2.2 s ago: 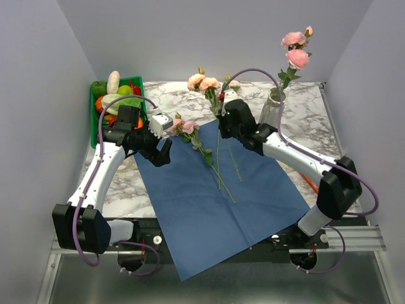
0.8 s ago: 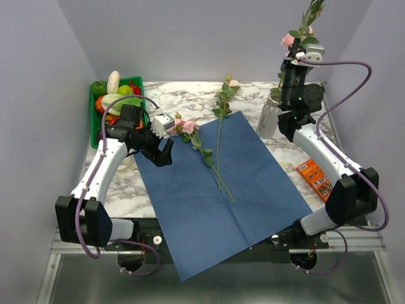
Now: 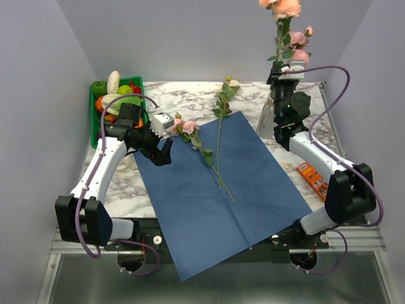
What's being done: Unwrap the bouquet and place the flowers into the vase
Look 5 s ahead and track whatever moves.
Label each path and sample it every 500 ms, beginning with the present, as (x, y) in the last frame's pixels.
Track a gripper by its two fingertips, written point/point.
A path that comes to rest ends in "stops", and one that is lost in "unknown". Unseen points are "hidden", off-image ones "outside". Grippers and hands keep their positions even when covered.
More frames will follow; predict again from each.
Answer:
peach rose stem: (280, 52) (281, 80) (278, 79) (277, 79) stops
pink rose stem: (201, 154) (201, 154) (201, 154) (201, 154) (201, 154) (198, 151) (220, 119) (270, 54) (306, 42) (308, 41) (296, 55)
robot's left gripper: (158, 149)/(171, 161) (158, 149)/(170, 161) (157, 149)/(170, 162) (156, 148)/(170, 160) (150, 142)/(165, 152) (148, 143)/(163, 153) (140, 137)/(156, 146) stops
robot's right gripper: (274, 61)/(288, 61) (288, 68)/(307, 70) (249, 94)/(268, 90) (201, 152)/(214, 144) (193, 157)/(204, 149) (196, 152)/(197, 152) (192, 126)/(192, 126) (266, 54)/(266, 54) (302, 40)/(302, 40) (310, 30)/(310, 30) (294, 57)/(294, 57)

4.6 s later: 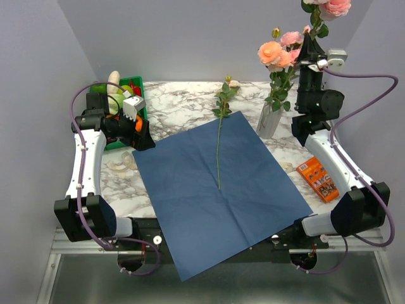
pink rose stem: (308, 41) (292, 58) (280, 90) (280, 91) (280, 91) (280, 91) (280, 91) (280, 91) (280, 91) (281, 89) (282, 87)
long cream rose stem: (223, 127) (223, 127) (223, 127) (223, 127) (223, 127) (223, 126) (219, 127) (228, 93) (277, 46) (309, 38) (319, 43)
robot's right gripper: (309, 33)/(309, 33) (289, 61)/(293, 61) (279, 88)/(298, 90) (233, 136)/(248, 134) (210, 124)/(222, 123) (213, 131)/(220, 130) (218, 131)/(218, 131) (202, 105)/(202, 105) (293, 46)/(293, 46) (303, 40)/(303, 40) (307, 45)/(307, 45)

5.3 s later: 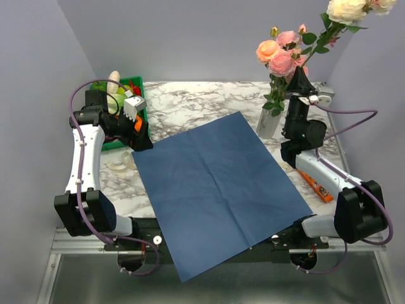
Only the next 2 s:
pink rose stem: (282, 87) (279, 89) (274, 91) stops
long cream rose stem: (323, 47) (321, 54) (315, 59) (318, 70) (318, 71)
robot's left gripper: (139, 136)/(153, 146) (140, 135)/(153, 146) (141, 136)/(154, 146) (143, 138)/(156, 147) (146, 132)/(160, 141)
robot's right gripper: (299, 66)/(299, 66) (294, 78)/(294, 78) (276, 96)/(291, 100) (263, 119)/(285, 121) (259, 144)/(279, 143)

